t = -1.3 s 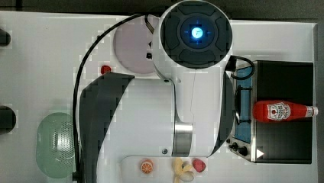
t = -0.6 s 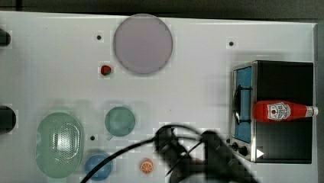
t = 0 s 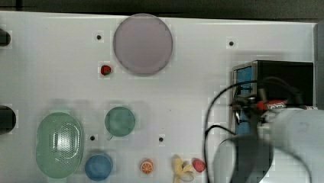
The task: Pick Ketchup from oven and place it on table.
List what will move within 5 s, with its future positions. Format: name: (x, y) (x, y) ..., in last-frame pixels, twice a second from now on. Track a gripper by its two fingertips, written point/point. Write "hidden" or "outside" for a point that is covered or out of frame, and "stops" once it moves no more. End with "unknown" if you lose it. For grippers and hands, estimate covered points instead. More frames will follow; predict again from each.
red ketchup bottle: (284, 111) (284, 111) (284, 111) (280, 109) (249, 96) (217, 82) (195, 86) (179, 102) (182, 106) hidden hidden
gripper: (250, 136)/(240, 106) (286, 132)/(283, 103) (302, 129)/(301, 101) (279, 127)/(278, 106) (273, 121)/(271, 106) (247, 95)/(241, 76) (183, 110)/(176, 93) (174, 114)/(169, 100) (177, 117)/(174, 104) (174, 113)/(169, 94) (181, 104)/(175, 79)

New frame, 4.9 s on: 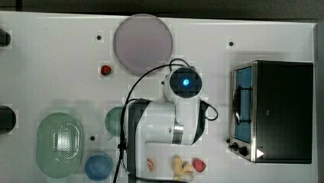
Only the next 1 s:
gripper: (178, 108)/(172, 85) (180, 94)/(171, 59) (191, 105)/(183, 67)

